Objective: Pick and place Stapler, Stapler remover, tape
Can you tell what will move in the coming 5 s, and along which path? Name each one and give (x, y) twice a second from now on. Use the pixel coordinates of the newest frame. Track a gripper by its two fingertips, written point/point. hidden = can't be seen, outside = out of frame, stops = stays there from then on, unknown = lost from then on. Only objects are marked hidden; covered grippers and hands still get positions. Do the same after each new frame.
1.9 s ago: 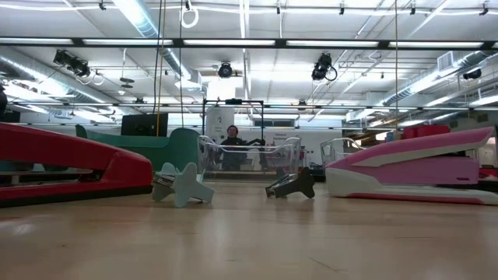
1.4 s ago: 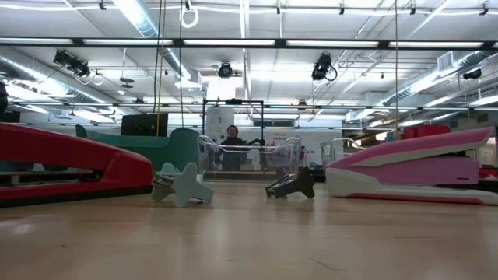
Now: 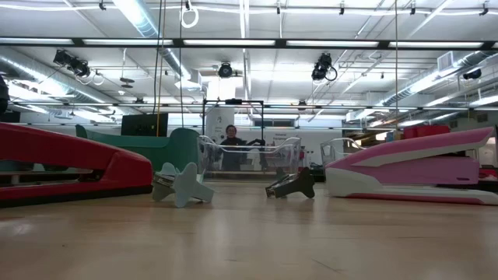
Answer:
pink staple remover: hidden hidden hidden hidden hidden hidden hidden hidden (204, 64) (179, 92) (158, 110)
robot's left gripper: outside outside outside outside outside outside outside (218, 25)/(219, 25) (198, 68)/(198, 68) (172, 91)/(172, 91) (153, 109)/(153, 109)

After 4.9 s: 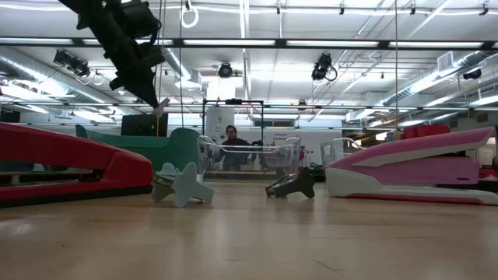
pink staple remover: (161, 107) (148, 123) (138, 136) (134, 142) hidden hidden hidden hidden hidden hidden hidden
robot's left gripper: (156, 106)/(156, 106) (143, 122)/(143, 122) (129, 136)/(129, 136) (129, 142)/(129, 142) (135, 148)/(135, 148) (133, 153)/(134, 153) (129, 153)/(135, 152) (143, 129)/(150, 127) (164, 102)/(168, 97) (174, 84)/(171, 76) (160, 82)/(153, 75)

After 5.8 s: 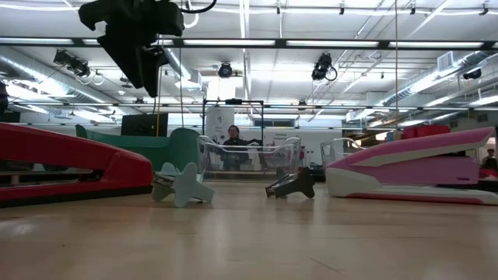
green tape roll: hidden hidden hidden hidden hidden hidden hidden hidden hidden (163, 160) (182, 131)
robot's left gripper: (154, 96)/(138, 88) (154, 125)/(138, 121) (168, 139)/(159, 138) (153, 150)/(143, 153) (150, 162)/(138, 166) (144, 173)/(132, 177) (145, 176)/(126, 181) (141, 177)/(125, 181) (137, 178)/(128, 180) (145, 167)/(137, 169) (170, 137)/(164, 137)

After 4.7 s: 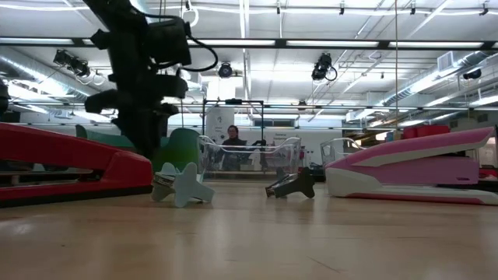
green tape roll: (163, 160) (194, 111) (225, 62) (255, 13) hidden hidden hidden hidden hidden hidden hidden
robot's left gripper: (157, 154)/(150, 155) (178, 126)/(172, 124) (232, 40)/(228, 35) outside outside outside outside outside outside outside outside

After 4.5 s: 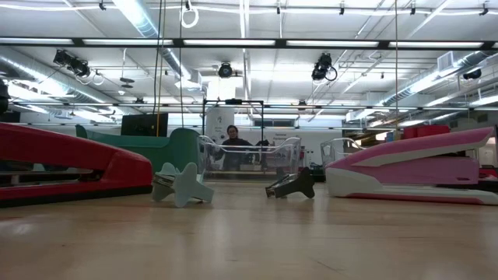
green tape roll: hidden hidden hidden hidden hidden hidden hidden hidden (293, 0) (305, 14) (326, 37)
robot's right gripper: outside outside outside outside outside outside outside outside outside (310, 14)/(313, 18) (333, 44)/(336, 47)

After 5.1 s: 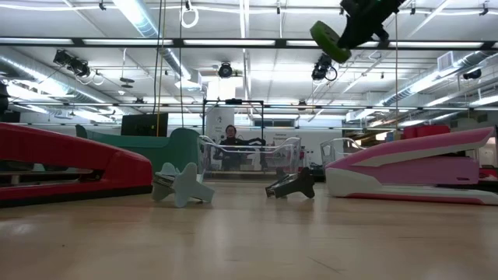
green tape roll: (331, 42) (344, 73) (357, 101) (365, 115) (372, 122) hidden hidden hidden hidden hidden hidden
robot's right gripper: (337, 49)/(340, 51) (358, 74)/(363, 74) (367, 101)/(372, 100) (381, 117)/(387, 116) (383, 120)/(389, 119) (377, 122)/(390, 119) (372, 122)/(385, 120) (354, 101)/(366, 104) (352, 72)/(361, 77) (343, 40)/(345, 52) outside

